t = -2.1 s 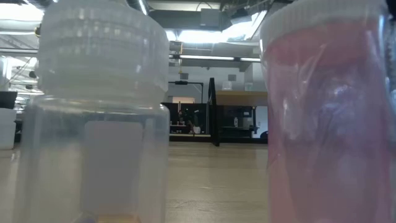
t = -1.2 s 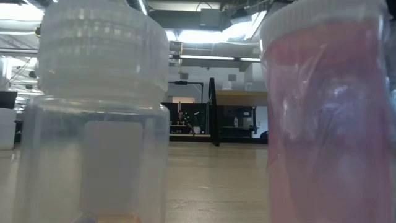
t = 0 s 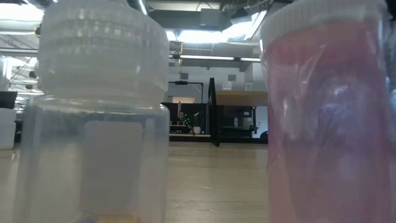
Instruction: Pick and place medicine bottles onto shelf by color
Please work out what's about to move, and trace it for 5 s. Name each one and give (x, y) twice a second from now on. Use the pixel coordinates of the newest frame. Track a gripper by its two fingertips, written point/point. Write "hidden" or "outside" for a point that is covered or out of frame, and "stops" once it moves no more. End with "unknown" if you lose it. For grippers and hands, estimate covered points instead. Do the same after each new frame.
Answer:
black robot gripper: outside outside outside outside outside outside (256, 34)/(273, 34) (260, 38)/(276, 39) (267, 50)/(282, 50) (269, 53)/(284, 53) (270, 58)/(285, 58)

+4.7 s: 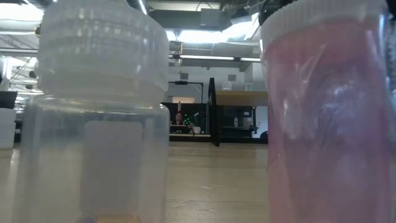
black robot gripper: (270, 55)/(285, 55) (270, 61)/(285, 61) (270, 63)/(285, 63) (270, 63)/(285, 63) (270, 63)/(284, 63) (269, 63)/(284, 63) (269, 63)/(283, 63) (264, 64)/(277, 64) (258, 66)/(268, 65) (253, 67)/(260, 66) (252, 80)/(259, 80)

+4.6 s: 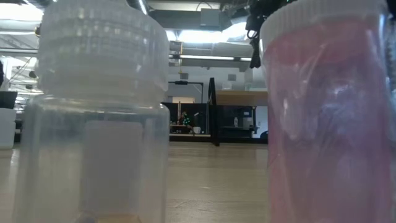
black robot gripper: (251, 68)/(259, 68) (252, 82)/(259, 84) (252, 90)/(262, 91) (251, 90)/(262, 91) (252, 90)/(263, 91) (255, 90)/(266, 91) (258, 85)/(269, 85) (261, 73)/(272, 74) (259, 79)/(270, 80) (257, 85)/(268, 85) (258, 91)/(268, 90)

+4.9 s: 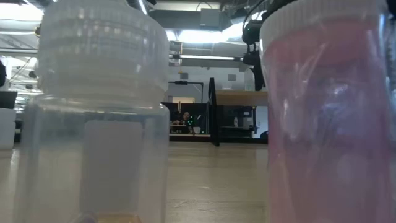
black robot gripper: (257, 91)/(268, 90) (258, 91)/(269, 90) (263, 87)/(273, 87) (270, 63)/(283, 62) (275, 47)/(288, 47) outside outside outside outside outside outside

